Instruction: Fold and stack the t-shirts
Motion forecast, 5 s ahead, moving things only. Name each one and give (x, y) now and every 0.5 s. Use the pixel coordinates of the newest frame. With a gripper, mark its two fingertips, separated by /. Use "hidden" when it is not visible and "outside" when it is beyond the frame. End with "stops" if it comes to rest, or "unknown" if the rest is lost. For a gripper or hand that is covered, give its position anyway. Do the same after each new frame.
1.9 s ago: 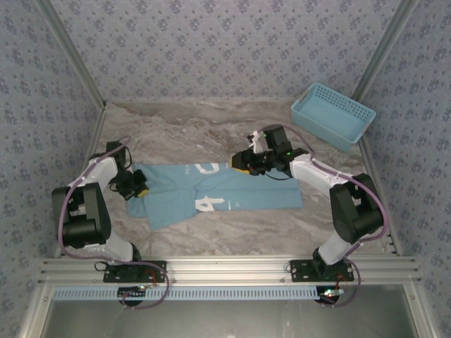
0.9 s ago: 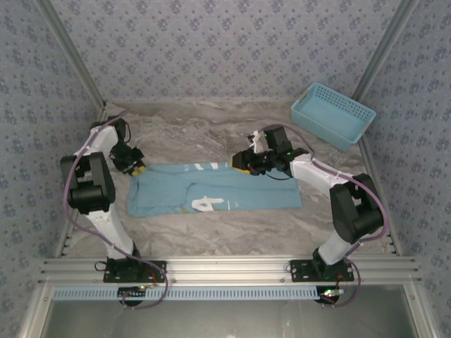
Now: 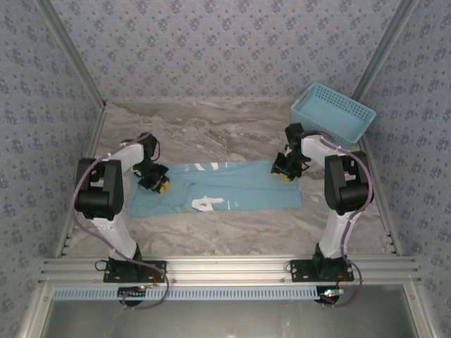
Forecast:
light blue t-shirt: (213, 187) (220, 182) (226, 176) (232, 172) (228, 170) (213, 169) stops
robot's left gripper: (163, 191)/(165, 189) (182, 145)/(184, 142) (209, 123)/(213, 118) (205, 128)/(210, 122) (211, 162)/(215, 157) (196, 154)/(201, 148) (176, 202)/(184, 196) (172, 235)/(181, 229) (178, 231)/(183, 228) (184, 229)/(185, 229) (188, 236)/(189, 236)
robot's right gripper: (274, 174)/(282, 178) (281, 196)/(289, 201) (247, 217)/(256, 221) (255, 194)/(264, 199) (251, 198)/(258, 201) (223, 208)/(231, 210) (237, 215)/(248, 219) (227, 224)/(238, 230) (227, 225)/(237, 230) (225, 231)/(233, 236) (236, 234)/(237, 234)

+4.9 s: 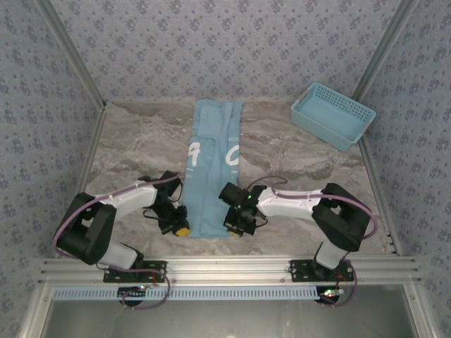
light blue t-shirt: (214, 170) (216, 171) (216, 161) (216, 151) (216, 147) (216, 147) (216, 147) (218, 153) (220, 162) (221, 169) (222, 176)
robot's left gripper: (186, 234)/(187, 234) (194, 230)/(194, 230) (199, 180)/(200, 180) (196, 151)/(198, 150) (187, 161)/(193, 155) (189, 193)/(195, 185) (194, 184)/(194, 184) (193, 185)/(193, 185) (197, 205)/(198, 205) (196, 195)/(196, 195) (195, 167)/(195, 167)
robot's right gripper: (233, 233)/(233, 233) (245, 232)/(245, 232) (239, 175)/(239, 175) (236, 148)/(238, 150) (243, 148)/(252, 154) (239, 179)/(250, 186) (238, 182)/(245, 187) (241, 187)/(242, 187) (248, 206)/(248, 206) (253, 206)/(254, 206) (251, 173)/(251, 174)

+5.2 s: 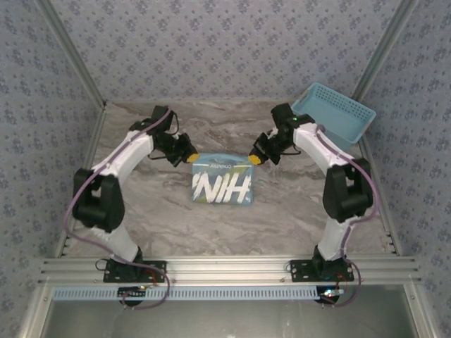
light blue t-shirt: (223, 178) (223, 176) (224, 173) (216, 164) (202, 149) (160, 132) (147, 123) stops
robot's left gripper: (196, 158)/(196, 157) (191, 150)/(199, 141) (211, 203)/(216, 193) (222, 202)/(224, 192) (212, 174)/(212, 173) (159, 152)/(159, 152) (148, 141)/(148, 141) (125, 134)/(136, 112) (106, 179)/(130, 167) (117, 170)/(140, 163) (122, 166)/(146, 160)
robot's right gripper: (250, 160)/(250, 161) (253, 135)/(262, 143) (256, 164)/(265, 172) (261, 158)/(268, 167) (263, 157)/(270, 166) (263, 154)/(269, 162) (259, 150)/(266, 159) (274, 134)/(287, 149) (306, 167)/(332, 174) (304, 164)/(328, 167) (304, 157)/(328, 161)

